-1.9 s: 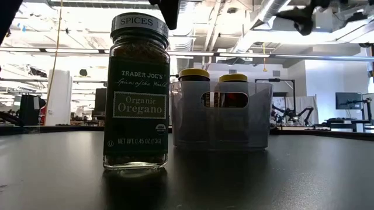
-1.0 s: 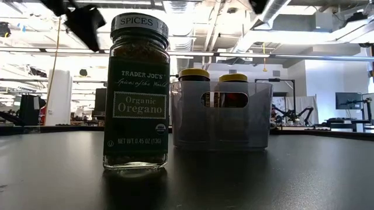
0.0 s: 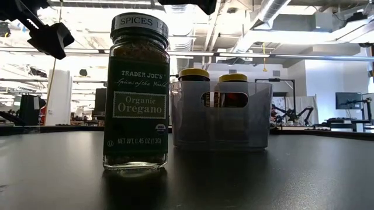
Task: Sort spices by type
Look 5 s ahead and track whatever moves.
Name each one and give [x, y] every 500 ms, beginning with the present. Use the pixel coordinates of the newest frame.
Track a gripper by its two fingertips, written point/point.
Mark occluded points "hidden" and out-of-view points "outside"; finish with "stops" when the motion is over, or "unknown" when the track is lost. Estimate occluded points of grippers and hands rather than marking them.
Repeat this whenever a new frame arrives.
oregano jar with green label: [137, 92] [137, 92] [137, 92] [137, 92] [137, 92] [137, 92] [137, 92] [137, 92] [135, 71] [130, 35] [153, 9]
robot's left gripper: [67, 47]/[25, 7] [70, 49]/[37, 10] [78, 51]/[50, 18] [74, 55]/[45, 23] [72, 58]/[43, 28] [72, 58]/[43, 28] [72, 58]/[44, 27] [72, 58]/[44, 28] [70, 62]/[41, 34] stops
robot's right gripper: outside/[163, 3] outside/[168, 11] outside outside/[106, 2] [125, 2]/[130, 43] [139, 40]/[137, 72] [140, 45]/[138, 72] [139, 52]/[138, 73] [137, 76]/[140, 89] [139, 34]/[143, 56] outside/[161, 5]

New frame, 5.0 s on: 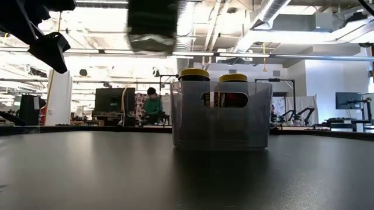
oregano jar with green label: [153, 9] [305, 3] hidden hidden hidden hidden hidden hidden hidden hidden hidden
robot's right gripper: outside/[161, 5] outside outside outside outside outside outside outside outside outside outside

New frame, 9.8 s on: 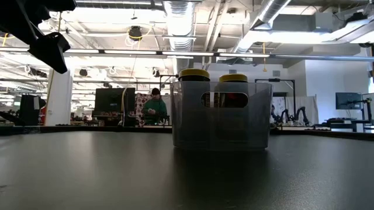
robot's right gripper: outside outside outside outside outside outside outside outside [344, 34]/[339, 35] [317, 56]/[314, 57] [289, 55]/[287, 56]

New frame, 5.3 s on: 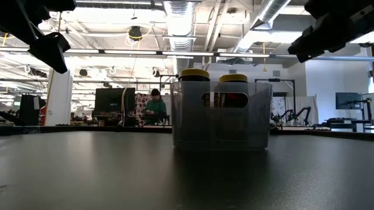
robot's left gripper: [69, 62]/[40, 35] [69, 62]/[40, 35] [69, 62]/[40, 35] [69, 63]/[40, 35] [69, 62]/[40, 35] [69, 62]/[40, 35] [70, 62]/[41, 35] [85, 54]/[62, 29] [105, 28]/[78, 4] [104, 30]/[79, 2] [100, 36]/[79, 6]
robot's right gripper: [289, 50]/[288, 51] [300, 49]/[298, 50] [301, 37]/[300, 38] [305, 53]/[303, 55] [303, 75]/[302, 76] [303, 80]/[302, 81] stops

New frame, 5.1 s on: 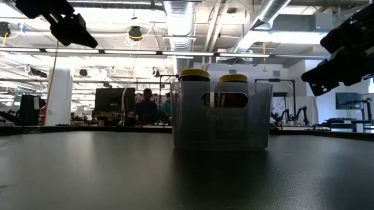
robot's left gripper: [100, 36]/[79, 7] [112, 38]/[91, 22] [104, 47]/[81, 25] [100, 31]/[87, 9] [103, 44]/[87, 21] [105, 65]/[93, 47] [105, 85]/[95, 71] [103, 98]/[93, 87] stops

